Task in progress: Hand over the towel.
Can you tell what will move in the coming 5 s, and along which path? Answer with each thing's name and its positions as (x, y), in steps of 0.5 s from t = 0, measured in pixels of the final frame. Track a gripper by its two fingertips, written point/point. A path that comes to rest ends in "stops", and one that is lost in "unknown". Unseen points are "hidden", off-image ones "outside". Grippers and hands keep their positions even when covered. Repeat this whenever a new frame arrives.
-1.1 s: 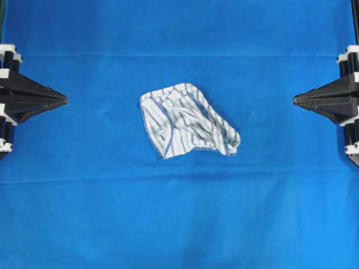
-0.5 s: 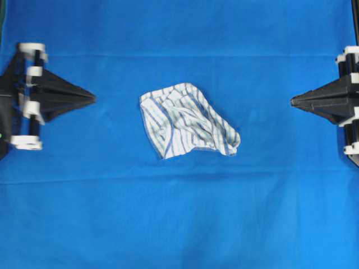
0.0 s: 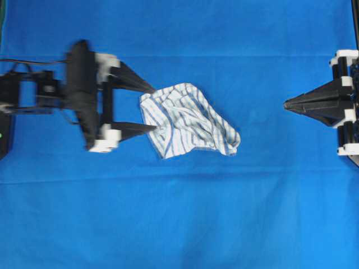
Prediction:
white towel with blue stripes: (185, 121) (185, 121) (186, 122) (187, 118) (188, 108) (188, 90) (188, 90) (184, 91) (172, 91) (169, 91) (183, 92)
robot's left gripper: (157, 85)/(158, 131) (182, 106)/(185, 143) (182, 114)/(185, 148) (180, 121)/(180, 125) (186, 85)/(186, 90) (177, 71)/(177, 77) (177, 71)/(177, 77) (177, 70)/(177, 76) (177, 72)/(177, 78) (177, 74)/(178, 80) (176, 61)/(178, 96)
robot's right gripper: (283, 120)/(281, 107) (275, 123)/(274, 111) (272, 125)/(270, 113) (271, 125)/(270, 113) (272, 124)/(270, 112) (271, 123)/(270, 110) (245, 113)/(244, 88) (180, 127)/(182, 80) (141, 129)/(145, 83) (142, 115)/(144, 96) (150, 117)/(151, 98)

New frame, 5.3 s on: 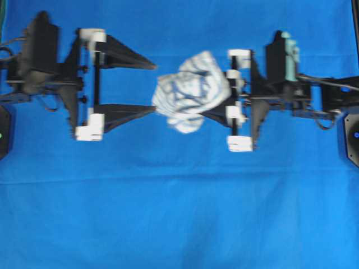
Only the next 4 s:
white towel with blue stripes: (191, 92) (228, 91) (185, 107) (181, 115) (175, 119) (171, 124) stops
robot's left gripper: (152, 57)/(152, 111) (107, 55)/(106, 110) (107, 55)/(106, 110) (108, 55)/(107, 110) (112, 58)/(111, 112) (112, 59)/(111, 113) (112, 61)/(111, 114) (65, 64)/(62, 117) (36, 84)/(32, 130)
robot's right gripper: (179, 119)/(180, 99) (215, 119)/(215, 99) (179, 130)/(181, 114) (177, 140)/(180, 126) (175, 148)/(181, 115) (188, 126)/(192, 83) (222, 119)/(223, 71) (273, 119)/(273, 70) (308, 134)/(306, 91)

